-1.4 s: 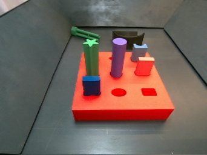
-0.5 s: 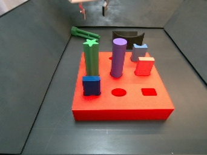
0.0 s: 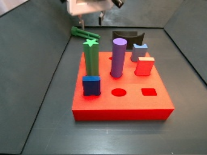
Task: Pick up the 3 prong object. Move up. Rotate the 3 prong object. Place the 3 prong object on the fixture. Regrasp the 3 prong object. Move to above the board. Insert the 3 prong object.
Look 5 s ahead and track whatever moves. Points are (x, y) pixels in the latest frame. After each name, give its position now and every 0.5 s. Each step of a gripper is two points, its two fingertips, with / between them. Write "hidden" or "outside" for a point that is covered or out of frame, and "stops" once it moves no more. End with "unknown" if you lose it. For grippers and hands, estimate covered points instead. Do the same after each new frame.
green three-prong object: (85, 34) (85, 34) (85, 34) (85, 33) (86, 33) (86, 33) (87, 27) (85, 17) (87, 15) (91, 14) (95, 14)
gripper: (100, 26)/(85, 30) (101, 33)/(88, 37) (102, 35)/(89, 40) (102, 37)/(89, 42) (99, 38)/(93, 40) (98, 38)/(92, 40) (98, 33)/(92, 35) (97, 22)/(90, 24) (97, 21)/(89, 22) stops

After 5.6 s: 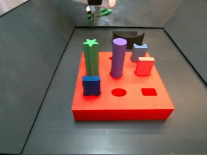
green three-prong object: (99, 15) (102, 15) (104, 16) (105, 18) (105, 20) (104, 21) (100, 23) (95, 24) (92, 29) (92, 38) (92, 41)
gripper: (96, 23)/(90, 21) (95, 23)/(91, 21) (94, 23)/(92, 20) (93, 23)/(94, 20) (91, 23)/(95, 21) (90, 23)/(96, 21) (89, 23)/(97, 21) (89, 22)/(97, 22) (89, 25)/(97, 25) (89, 36)/(97, 36) (85, 36)/(102, 36)

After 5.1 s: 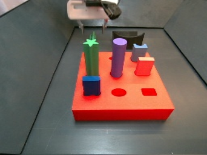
gripper: (85, 34)/(102, 34) (84, 22)/(103, 21) (83, 18)/(102, 16) (85, 20)/(101, 16) (87, 20)/(98, 15) (90, 21)/(95, 15) (93, 21)/(93, 15) (96, 21)/(89, 15) (99, 20)/(87, 15) (101, 19)/(85, 16) (102, 18)/(84, 17)

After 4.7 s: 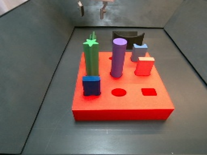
green three-prong object: (92, 41) (92, 41) (92, 41) (92, 41) (91, 39) (91, 35) (90, 25) (89, 9) (93, 1) (103, 0) (115, 0)
gripper: (102, 19)/(84, 17) (102, 18)/(83, 18) (101, 26)/(84, 25) (101, 36)/(84, 36) (97, 40)/(90, 40) (97, 31)/(89, 31) (98, 22)/(89, 22) (97, 7)/(88, 7) outside outside outside

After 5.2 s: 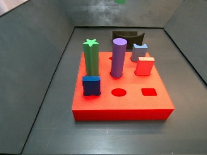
green three-prong object: (120, 0) (130, 0) (131, 0) (132, 3) (132, 17) (130, 29) (129, 34) stops
gripper: outside (129, 1)/(119, 2) (134, 2)/(125, 2) (133, 12)/(124, 12) (131, 30)/(123, 29) (131, 40)/(123, 40) (137, 38)/(119, 38) (140, 25)/(121, 24) (144, 15)/(123, 14) outside outside

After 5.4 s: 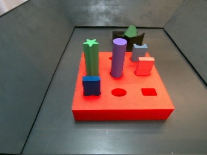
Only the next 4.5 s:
gripper: outside outside outside outside outside (145, 10)/(122, 9) (141, 26)/(121, 26) (140, 37)/(120, 37) (135, 33)/(126, 33) (139, 16)/(129, 15)

